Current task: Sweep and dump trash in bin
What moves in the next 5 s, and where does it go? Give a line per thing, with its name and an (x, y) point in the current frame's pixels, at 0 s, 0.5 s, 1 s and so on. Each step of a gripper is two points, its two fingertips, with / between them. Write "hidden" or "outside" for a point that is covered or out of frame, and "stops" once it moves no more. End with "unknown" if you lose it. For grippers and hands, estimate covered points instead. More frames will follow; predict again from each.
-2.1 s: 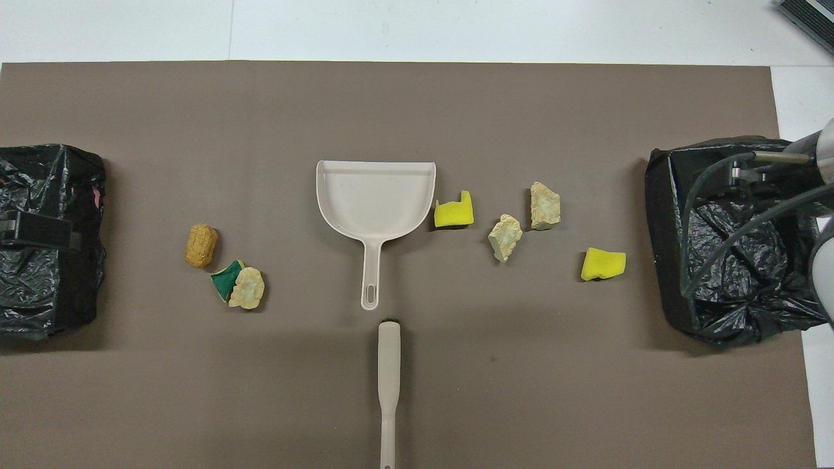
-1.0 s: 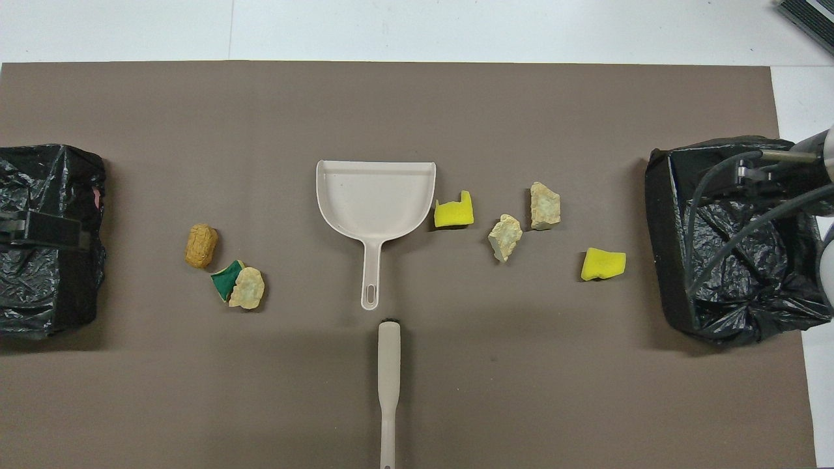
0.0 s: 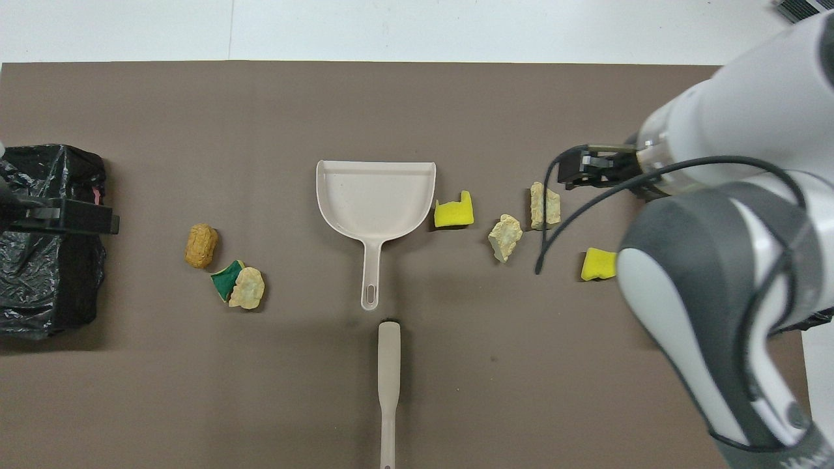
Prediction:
beige dustpan: (375, 216) (375, 216) (375, 216) (375, 216) (375, 216) (375, 209) (369, 198) (377, 203) (406, 210) (438, 218) (446, 227)
notched yellow sponge piece: (453, 211) hidden (453, 211) (453, 211) (453, 211) (453, 211) (453, 211) hidden hidden hidden (487, 212)
robot's left gripper: (108, 219)/(31, 217) (146, 204)/(73, 202) (180, 304)/(110, 299) (181, 390)/(111, 383) (208, 407)/(142, 397) (228, 405)/(165, 392) (259, 405)/(197, 391) (295, 402)/(235, 390) (390, 405)/(336, 400) (412, 419)/(361, 418) (415, 426)/(364, 428)
robot's right gripper: (624, 189)/(558, 181) (469, 199)/(412, 191) (399, 236)/(346, 235) (384, 258)/(342, 258) (384, 265)/(356, 266) (381, 261)/(365, 261) (395, 247)/(380, 252) (427, 225)/(417, 237) (448, 213)/(443, 228) (498, 208)/(498, 223) (507, 213)/(508, 229)

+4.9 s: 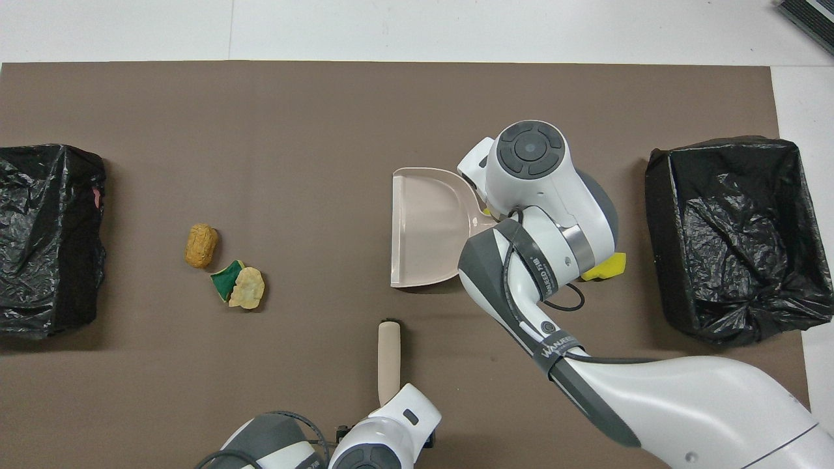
beige dustpan: (447, 227) (438, 227) (426, 232) (419, 234) (416, 234) stops
beige hand brush: (388, 397) (388, 397) (386, 397) (353, 385) (246, 336) (156, 279) (158, 276) (206, 290) (275, 291) (309, 283) (293, 294)
brown bread nugget: (201, 245) (201, 245) (201, 245) (201, 245) (201, 245) (201, 245) (205, 245) (238, 247) (307, 245) (342, 244) (348, 246)
green and yellow sponge piece: (228, 280) (228, 280) (228, 280) (228, 280) (228, 280) (228, 280) (229, 280) (244, 282) (313, 293) (347, 298) (351, 298)
pale bread chunk: (246, 288) (246, 288) (246, 288) (246, 288) hidden (246, 288) (247, 288) (256, 291) (292, 309) (317, 316) (325, 315)
robot's left gripper: (415, 426)/(364, 428) (400, 426)/(376, 428) (394, 426)/(380, 427) (359, 413)/(345, 413) (247, 366)/(231, 366) (149, 306)/(134, 307) (154, 301)/(140, 302) (208, 313)/(195, 313) (284, 314)/(271, 315) (324, 308)/(311, 310) (290, 308)/(276, 313)
robot's right gripper: (507, 213)/(508, 229) (498, 212)/(498, 228) (485, 217)/(486, 233) (477, 218)/(478, 233) (474, 217)/(475, 233) stops

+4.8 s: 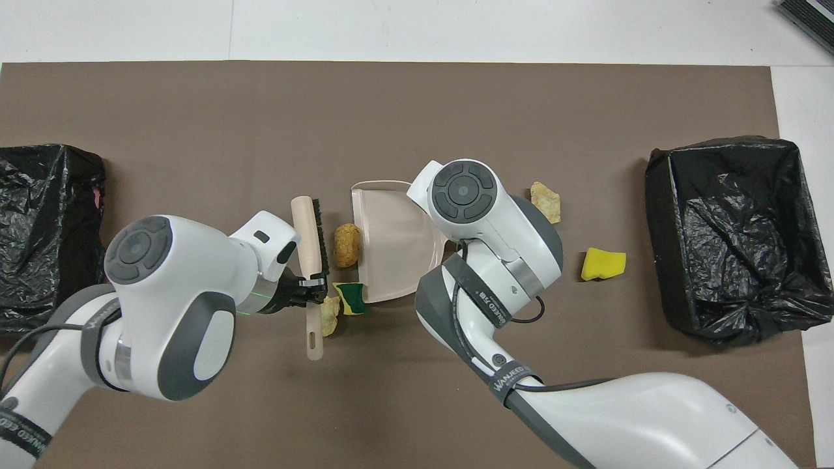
beige dustpan: (410, 238) (413, 241) (416, 242) (417, 242) (417, 242) (417, 242) (417, 242) (417, 242) (417, 242) (419, 241) (430, 235)
beige hand brush: (310, 272) (270, 321) (304, 329) (339, 325) (357, 313) (336, 298) (317, 275) (347, 290) (367, 301) (359, 296) (371, 306)
brown bread nugget: (347, 245) (349, 248) (350, 248) (356, 243) (365, 235) (360, 240) (354, 250) (371, 254) (388, 254) (386, 251) (397, 246)
green and yellow sponge piece: (351, 298) (351, 298) (365, 301) (388, 297) (411, 287) (413, 287) (414, 287) (419, 284) (434, 273) (436, 271) (449, 263)
pale bread chunk: (326, 315) (325, 314) (339, 311) (361, 299) (383, 282) (386, 281) (387, 283) (394, 286) (411, 285) (411, 283) (423, 273)
robot's left gripper: (319, 295)/(306, 298) (280, 339)/(267, 346) (312, 365)/(300, 371) (355, 346)/(343, 350) (373, 333)/(360, 337) (342, 326)/(328, 328) (318, 289)/(305, 292) (358, 316)/(345, 317) (372, 324)/(359, 324) (362, 315)/(349, 317) (377, 327)/(364, 328)
robot's right gripper: (469, 219)/(471, 234) (471, 217)/(475, 233) (478, 217)/(482, 232) (478, 217)/(482, 232) (478, 217)/(482, 233) (478, 217)/(482, 233) (478, 217)/(482, 233) (478, 217)/(482, 233) (479, 217)/(483, 233) (479, 217)/(483, 233) (488, 213)/(492, 229)

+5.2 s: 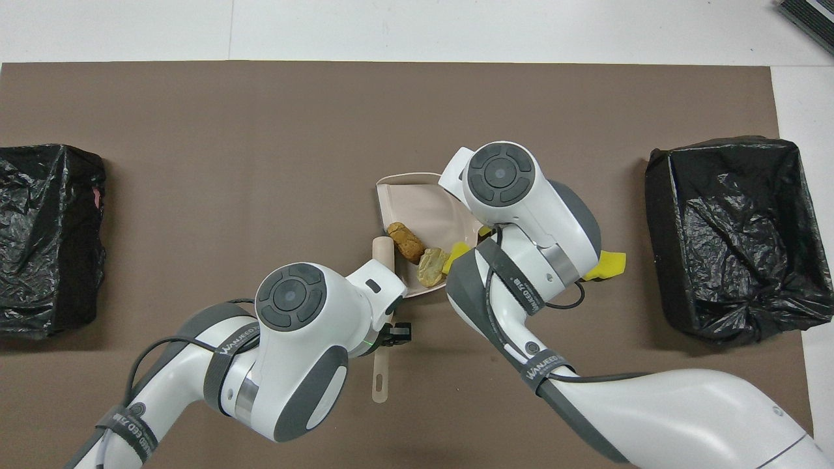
beige dustpan: (438, 231) (465, 220) (540, 211) (663, 205) (767, 214) (806, 221) (808, 223) (821, 209) (815, 200) (799, 176) (750, 152)
beige hand brush: (382, 314) (377, 304) (351, 339) (374, 372) (381, 371) (386, 369) stops
brown bread nugget: (405, 242) (427, 227) (502, 215) (623, 207) (724, 215) (745, 235) (714, 263) (704, 273) stops
green and yellow sponge piece: (457, 258) (483, 246) (566, 239) (687, 236) (789, 247) (818, 253) (806, 253) (810, 242) (740, 265) (742, 275) (742, 275)
pale bread chunk: (431, 267) (456, 255) (533, 248) (653, 245) (753, 254) (783, 258) (769, 254) (751, 243) stops
robot's left gripper: (388, 337)/(375, 337) (382, 328)/(367, 329) (358, 364)/(342, 366) (383, 395)/(369, 396) (390, 395)/(376, 396) (393, 392)/(379, 393) (403, 388)/(366, 393) (406, 377)/(357, 384) (343, 302)/(293, 313) (248, 280)/(193, 284) (121, 257)/(55, 258)
robot's right gripper: (500, 205)/(504, 221) (533, 192)/(537, 209) (615, 181)/(619, 199) (742, 181)/(745, 199) outside outside outside outside outside outside outside

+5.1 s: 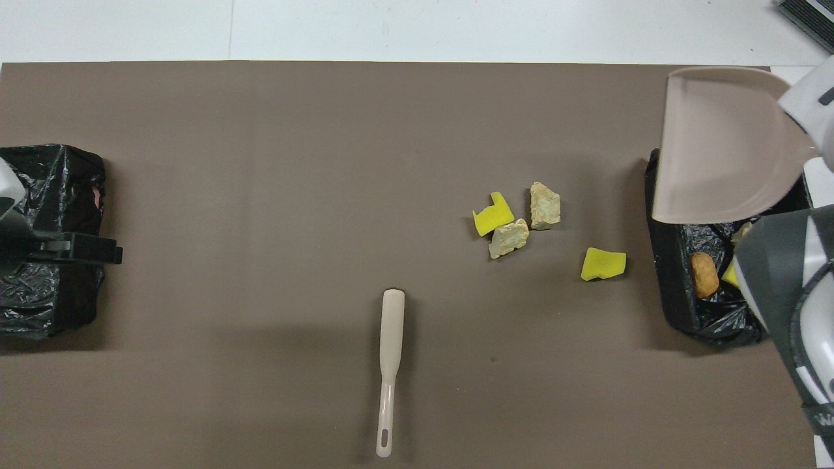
beige dustpan: (743, 149) (591, 111) (486, 77) (424, 128) (391, 166) (388, 185) stops
robot's left gripper: (110, 253)/(42, 253) (80, 219)/(3, 216) (86, 218)/(10, 215) stops
robot's right gripper: outside (670, 145)/(657, 164) (528, 151)/(510, 160) (433, 192)/(416, 193) (394, 226)/(378, 225) (403, 227)/(378, 227) (450, 190)/(398, 182) (463, 247)/(404, 237) (451, 360)/(393, 350) (416, 386)/(365, 373) (419, 401)/(371, 389)

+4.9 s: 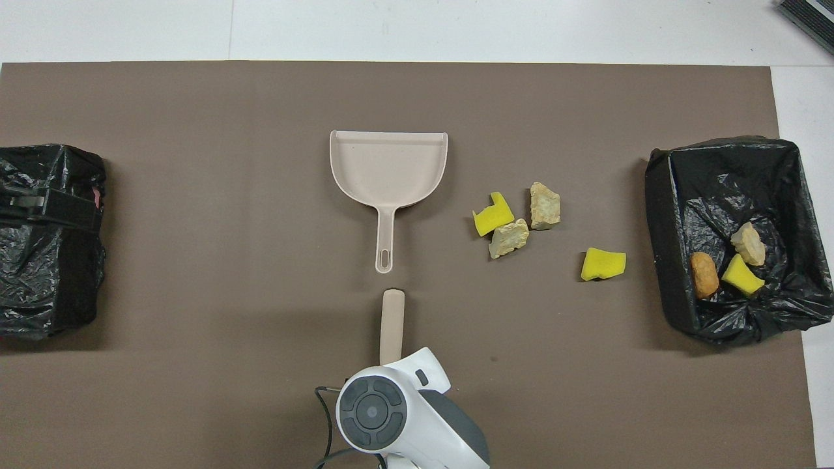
beige dustpan: (388, 185) (388, 185) (388, 185) (388, 185) (388, 185) (388, 185) (388, 185) (388, 185) (383, 179) (367, 162) (332, 176)
beige hand brush: (390, 366) (390, 366) (396, 367) (412, 351) (483, 341) (549, 335) (612, 332) (615, 310) (580, 265) (542, 226) (556, 225)
notched yellow sponge piece: (493, 215) (493, 215) (493, 215) (493, 215) (493, 215) (493, 215) (493, 215) (493, 215) (484, 214) (459, 211) (456, 211)
pale bread chunk with crust: (545, 206) (545, 206) (545, 206) (545, 206) (545, 206) (545, 206) (545, 206) (545, 206) (533, 198) (498, 175) (479, 164)
yellow sponge piece: (602, 264) (602, 264) (602, 264) (602, 264) (602, 264) (602, 264) (602, 264) (592, 258) (559, 234) (515, 195) (514, 191)
robot's left gripper: (89, 221)/(14, 218) (89, 221)/(14, 218) (89, 221)/(14, 218) (91, 216)/(15, 213) (194, 189)/(124, 186) (325, 208)/(266, 204) (405, 232)/(355, 232) (417, 255)/(371, 254) (393, 245)/(376, 244) (341, 234)/(325, 226) (263, 232)/(251, 218)
robot's right gripper: (417, 398)/(369, 387) (407, 410)/(370, 401) (395, 409)/(381, 406) (407, 392)/(393, 388) (474, 385)/(460, 378) (557, 362)/(543, 355) (604, 363)/(590, 355) (606, 347)/(593, 341) (571, 294)/(557, 288) (520, 259)/(507, 254) (568, 257)/(553, 256)

